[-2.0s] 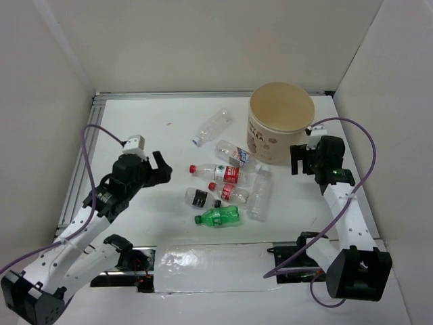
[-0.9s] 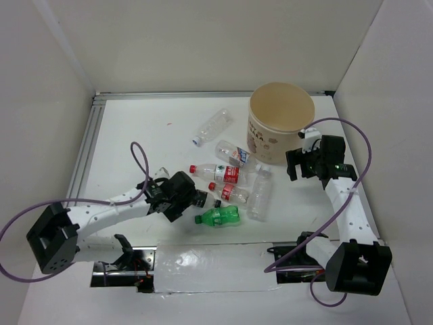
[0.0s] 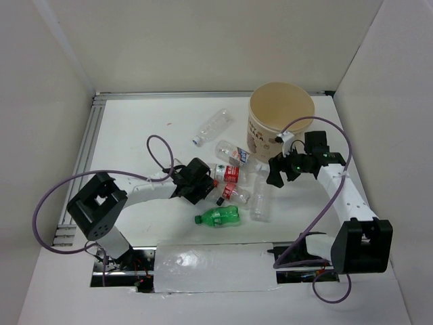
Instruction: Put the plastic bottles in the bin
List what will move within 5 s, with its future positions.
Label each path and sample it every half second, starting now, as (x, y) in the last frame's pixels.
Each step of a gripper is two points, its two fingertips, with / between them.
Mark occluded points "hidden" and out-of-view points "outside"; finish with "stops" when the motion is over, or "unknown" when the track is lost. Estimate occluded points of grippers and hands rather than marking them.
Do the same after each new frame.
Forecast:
small bottle with black label: (206, 194) (203, 197) (252, 104) (272, 126) (273, 127) (273, 127) (273, 127) (273, 127) hidden hidden hidden
large clear bottle: (261, 194) (284, 196) (296, 192) (298, 188) (298, 184) (285, 177) (284, 117) (270, 105) (274, 121) (276, 127) (276, 127)
green bottle: (219, 217) (218, 222) (218, 222) (218, 222) (218, 222) (218, 222) (218, 222) (217, 219) (232, 211) (256, 143) (277, 78)
robot's left gripper: (201, 196)/(211, 183) (196, 193)/(209, 184) (242, 99)/(259, 95) (258, 99)/(280, 98) (226, 134)/(248, 144) (198, 211)/(216, 226) (202, 210)/(220, 225) (203, 217)/(217, 229) (206, 218)/(219, 230) (244, 134)/(262, 145) (263, 87)/(281, 91)
robot's right gripper: (267, 181)/(281, 170) (264, 182)/(276, 172) (280, 170)/(298, 164) (291, 189)/(307, 173) (291, 204)/(302, 189) (294, 195)/(298, 182) (284, 136)/(292, 121) (276, 120)/(291, 103) (279, 125)/(297, 107) (295, 150)/(300, 147) (285, 170)/(300, 158)

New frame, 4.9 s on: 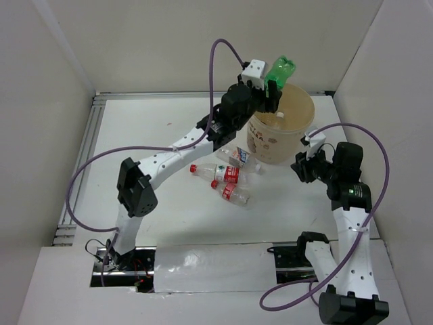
small bottle with red label: (231, 192) (231, 192) (231, 192) (228, 189) (224, 159) (273, 95) (278, 127) (279, 127) (279, 127) (283, 126) (286, 126)
tall bottle with red label: (219, 173) (219, 173) (219, 173) (219, 173) (219, 173) (219, 173) (221, 173) (223, 172) (261, 98) (276, 93) (283, 108)
robot's left gripper: (263, 87)/(282, 92) (265, 93)/(286, 98) (181, 138)/(203, 137) (164, 206)/(183, 200) (176, 196)/(192, 181) (196, 185)/(206, 166) (216, 181)/(225, 164) (216, 169)/(224, 163) (255, 89)/(264, 85) (249, 101)/(270, 97) (160, 137)/(182, 131)
robot's right gripper: (291, 165)/(298, 160) (276, 182)/(289, 165) (244, 199)/(247, 179) (232, 205)/(236, 190) (227, 175)/(229, 162) (265, 111)/(283, 99) (275, 121)/(296, 110) (285, 146)/(289, 143) (286, 161)/(287, 159) (248, 191)/(256, 170) (233, 168)/(244, 150)

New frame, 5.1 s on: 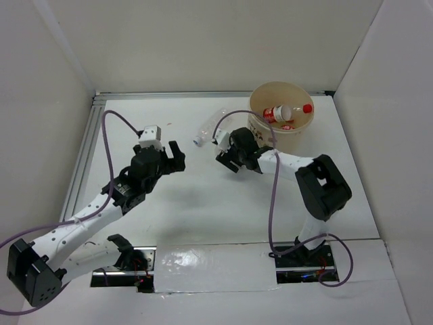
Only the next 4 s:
tall bottle with red label: (286, 112) (278, 121) stops
bottle with blue and orange label: (237, 156) (235, 155) (249, 100) (271, 105) (277, 106) stops
slim clear bottle with blue cap: (213, 127) (213, 127) (213, 127) (213, 127) (212, 125) (256, 92) (292, 102) (290, 97) (288, 108)
robot's left gripper: (160, 155)/(183, 153) (161, 142)/(182, 145) (193, 127)/(211, 135) (201, 121)/(219, 129) (200, 130)/(212, 134) (244, 95)/(258, 105) (277, 103)/(290, 111) (272, 93)/(293, 103) (247, 105)/(269, 115)
robot's right gripper: (230, 163)/(240, 147) (226, 164)/(229, 153) (254, 94)/(265, 83) (281, 116)/(302, 107) (290, 132)/(313, 123) (300, 151)/(305, 150) (301, 160)/(313, 156) (297, 162)/(321, 156) (300, 161)/(326, 157)

